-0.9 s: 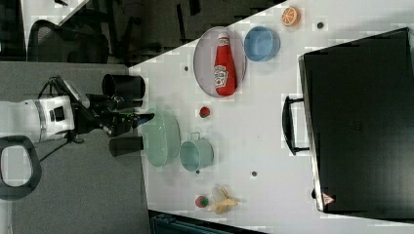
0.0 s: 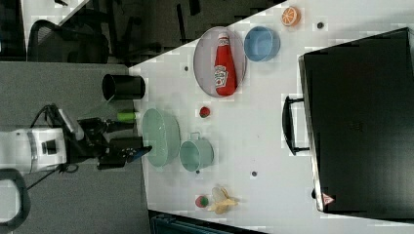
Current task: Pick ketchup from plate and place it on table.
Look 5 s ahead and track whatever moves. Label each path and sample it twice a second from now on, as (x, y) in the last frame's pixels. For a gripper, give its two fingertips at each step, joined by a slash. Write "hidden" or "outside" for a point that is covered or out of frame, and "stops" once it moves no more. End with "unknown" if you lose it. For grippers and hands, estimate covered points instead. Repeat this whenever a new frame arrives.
red ketchup bottle: (224, 67) (224, 67) (224, 67) (224, 67) (224, 67) (224, 67) (224, 65) (224, 64) (213, 73) (196, 86) (185, 101)
black two-finger robot gripper: (152, 148)/(134, 125) (178, 129)/(160, 112) (200, 111)/(185, 102) (213, 96)/(203, 93) (223, 85)/(214, 81) (232, 74)/(225, 69) (234, 72)/(226, 68) (236, 70)/(228, 68) (226, 79)/(218, 77) (210, 94)/(200, 93) (200, 110)/(189, 110)

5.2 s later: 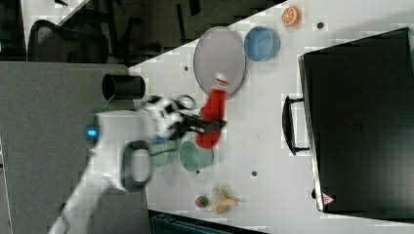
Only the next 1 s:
red ketchup bottle: (212, 116) (234, 126) (247, 130)
black two-finger robot gripper: (226, 123)/(216, 122) (247, 134)/(238, 132) (252, 135)/(244, 133)

